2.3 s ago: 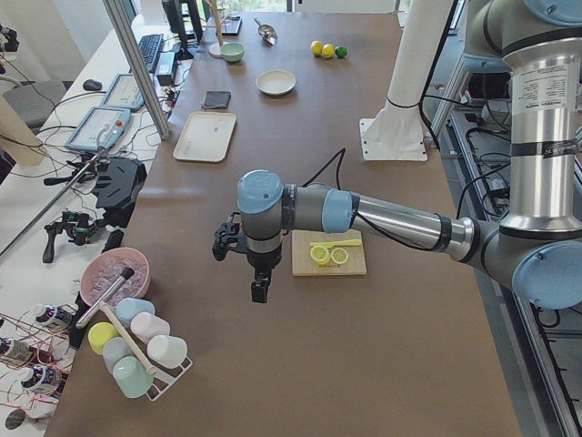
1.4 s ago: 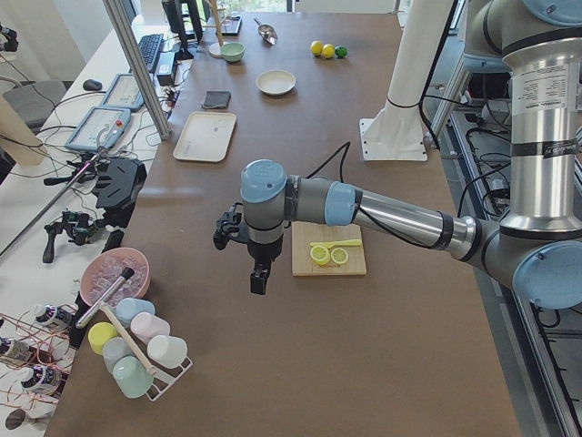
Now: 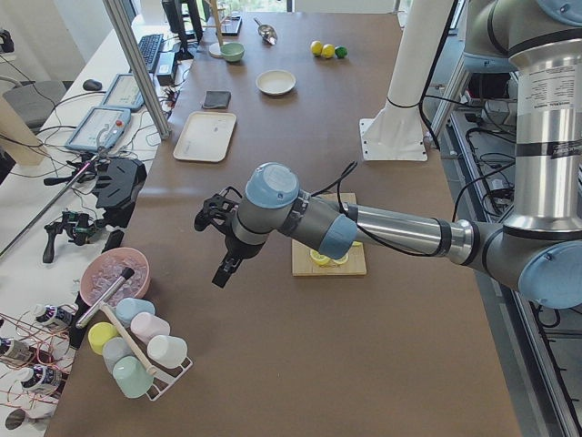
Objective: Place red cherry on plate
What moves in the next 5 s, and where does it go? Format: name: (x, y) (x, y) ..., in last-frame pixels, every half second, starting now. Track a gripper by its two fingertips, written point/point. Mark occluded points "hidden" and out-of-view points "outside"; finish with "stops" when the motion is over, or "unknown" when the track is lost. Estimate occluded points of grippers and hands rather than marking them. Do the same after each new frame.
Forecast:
cream round plate: (276, 82) (276, 82) (276, 82) (276, 85) (277, 97) (279, 109) (282, 121) (286, 133) (289, 141) stops
robot's left gripper: (220, 281)/(239, 253) (226, 257)/(242, 230) (232, 241)/(246, 214) (233, 239)/(247, 214) (233, 240)/(247, 214) (232, 239)/(247, 213) (232, 239)/(246, 213) (233, 239)/(247, 213) (252, 226)/(260, 200) (290, 213)/(294, 189) (315, 221)/(319, 201)
robot's right gripper: (277, 7)/(273, 1) (275, 44)/(276, 37) (278, 65)/(280, 60) (281, 75)/(282, 73) (278, 77)/(279, 77) (278, 92)/(278, 92) (291, 118)/(291, 118) (293, 125)/(294, 123) (277, 106)/(281, 100) (264, 65)/(266, 59) (265, 40)/(265, 34)

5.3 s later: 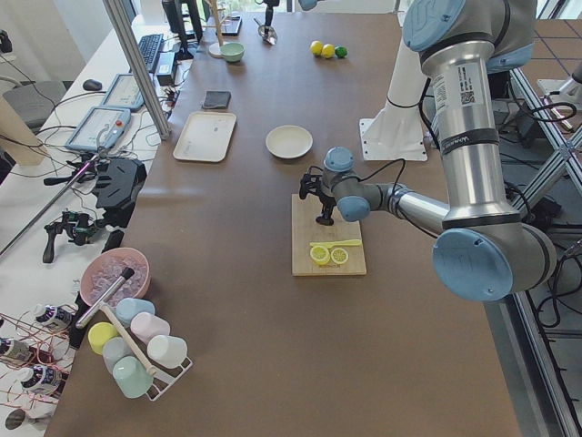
pair of dark red cherries: (324, 220) (325, 217) (318, 196) (308, 172) (295, 147) (292, 141) (294, 146) stops
robot's left gripper: (324, 224)/(327, 209) (329, 216)/(330, 215) (324, 197)/(324, 197) (308, 168)/(308, 167) (293, 140)/(293, 139) (295, 139)/(295, 135) (284, 147)/(283, 129) (260, 162)/(261, 145) (238, 217)/(247, 196) (254, 287)/(262, 257) (283, 315)/(287, 282)
robot's right gripper: (266, 35)/(266, 29) (267, 30)/(267, 24) (273, 26)/(273, 20) (288, 21)/(285, 13) (296, 24)/(293, 17) (298, 26)/(295, 18) (300, 28)/(298, 21) (301, 28)/(299, 21) (304, 19)/(302, 12) (306, 6)/outside (305, 5)/outside

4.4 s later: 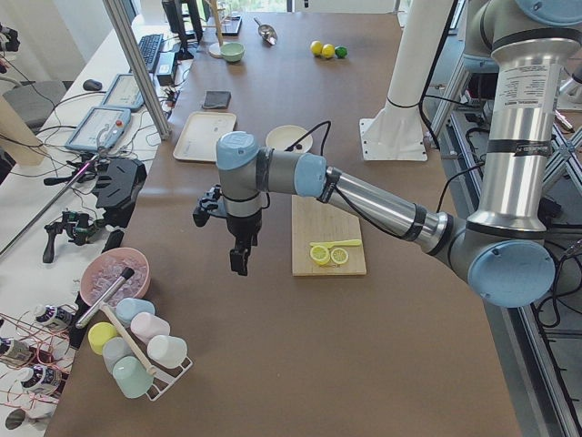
robot's left gripper: (244, 273)/(254, 246) (279, 310)/(284, 277) (288, 322)/(291, 288) (283, 326)/(286, 290) (283, 338)/(286, 302) stops

